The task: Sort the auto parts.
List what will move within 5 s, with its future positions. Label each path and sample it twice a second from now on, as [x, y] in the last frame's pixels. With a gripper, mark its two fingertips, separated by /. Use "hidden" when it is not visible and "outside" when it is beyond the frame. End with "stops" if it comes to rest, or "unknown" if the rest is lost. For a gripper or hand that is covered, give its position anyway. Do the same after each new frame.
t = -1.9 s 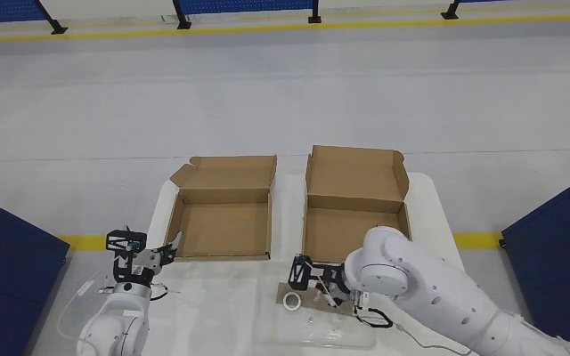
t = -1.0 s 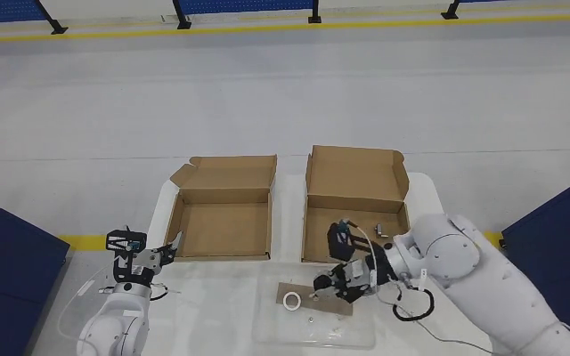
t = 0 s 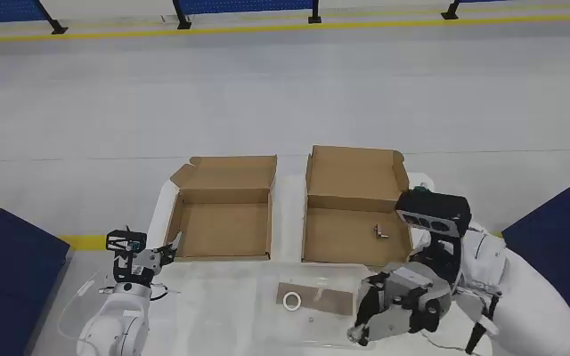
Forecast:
small silver bolt: [354, 335] [410, 309] [465, 283] [475, 265] [428, 222] [409, 200] [395, 197] [445, 209] [462, 223] [430, 238] [430, 243]
robot's right gripper: [362, 332]/[359, 331] [503, 354]/[498, 353] [525, 315]/[520, 314] [472, 259]/[468, 258] [434, 224]/[430, 224] [414, 203]/[411, 204] [400, 201]/[398, 201] [457, 215]/[454, 215] [463, 221]/[459, 221] [413, 238]/[410, 238] [445, 244]/[442, 244]

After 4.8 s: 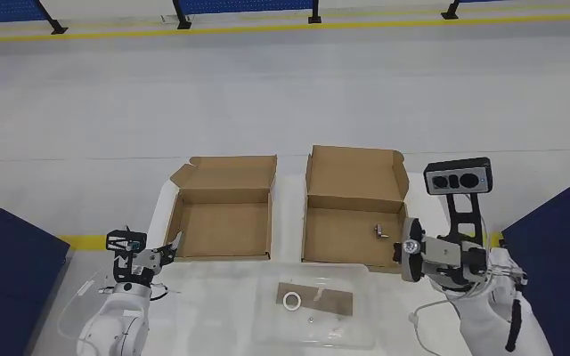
small silver bolt: [411, 247] [458, 239] [486, 234] [479, 238] [470, 242] [472, 243] [405, 237] [375, 236] [362, 212] [358, 208] [356, 209]
robot's right gripper: [417, 247]/[414, 247] [484, 237]/[480, 237] [487, 237]/[484, 237] [483, 235]/[479, 235] [476, 245]/[472, 245] [476, 245]/[472, 245] [404, 232]/[403, 232] [385, 242]/[384, 242] [364, 208]/[365, 207] [356, 210]/[357, 210] [362, 207]/[363, 207]

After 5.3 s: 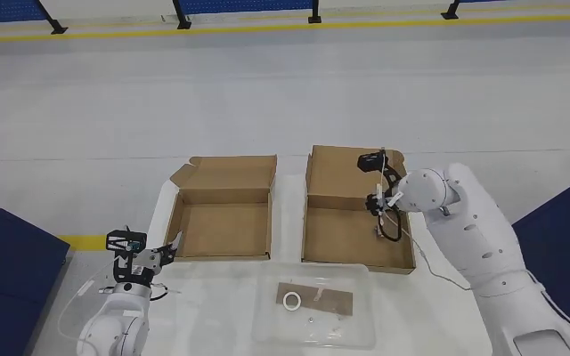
robot's right gripper: [365, 207]/[366, 207] [368, 212]/[369, 212] [366, 219]/[367, 219] [364, 221]/[364, 221] [362, 224]/[362, 224] [351, 223]/[373, 221] [337, 219]/[378, 212] [341, 230]/[381, 218] [331, 244]/[368, 219] [318, 292]/[347, 246] [317, 306]/[341, 255]

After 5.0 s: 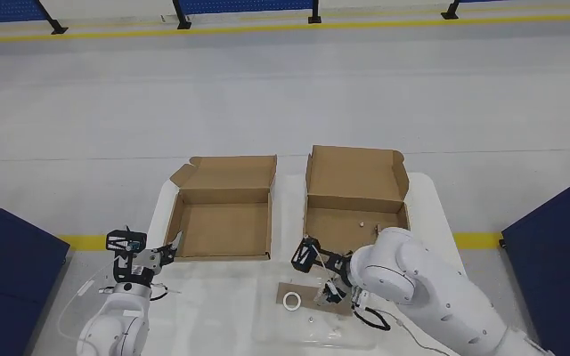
small silver bolt: [311, 320] [311, 320] [311, 320] [311, 320] [311, 320] hidden hidden hidden hidden hidden [321, 311]
robot's right gripper: [317, 306]/[341, 255] [316, 328]/[330, 271] [315, 337]/[324, 279] [314, 338]/[323, 281] [314, 339]/[323, 283] [312, 328]/[316, 302] [310, 328]/[312, 312] [308, 318]/[309, 317] [309, 315]/[310, 314] [312, 309]/[312, 308] [320, 311]/[320, 310]

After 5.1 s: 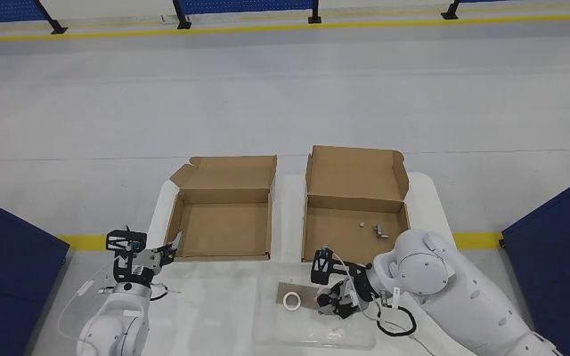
small silver bolt: [321, 311] [337, 312] [354, 312] [377, 316] [399, 316] [440, 315] [424, 290] [411, 268] [423, 250] [412, 244] [414, 245]
robot's right gripper: [320, 311]/[320, 310] [330, 294]/[330, 294] [349, 285]/[348, 284] [383, 312]/[381, 312] [399, 320]/[396, 321] [447, 306]/[444, 307] [423, 282]/[420, 283] [414, 264]/[411, 266] [429, 242]/[426, 244] [416, 235]/[414, 237] [408, 244]/[405, 245]

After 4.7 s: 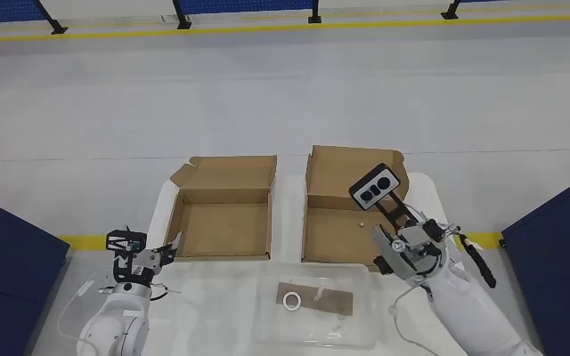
small silver bolt: [399, 246] [424, 244] [420, 250] [417, 256] [409, 254] [401, 257] [362, 252] [358, 242] [362, 227] [363, 221] hidden
robot's right gripper: [401, 242]/[399, 244] [425, 241]/[423, 242] [419, 248]/[417, 250] [418, 252]/[416, 254] [412, 249]/[409, 251] [402, 254]/[400, 255] [365, 248]/[364, 249] [360, 240]/[360, 240] [364, 227]/[365, 227] [361, 217]/[362, 217] [367, 209]/[368, 210]

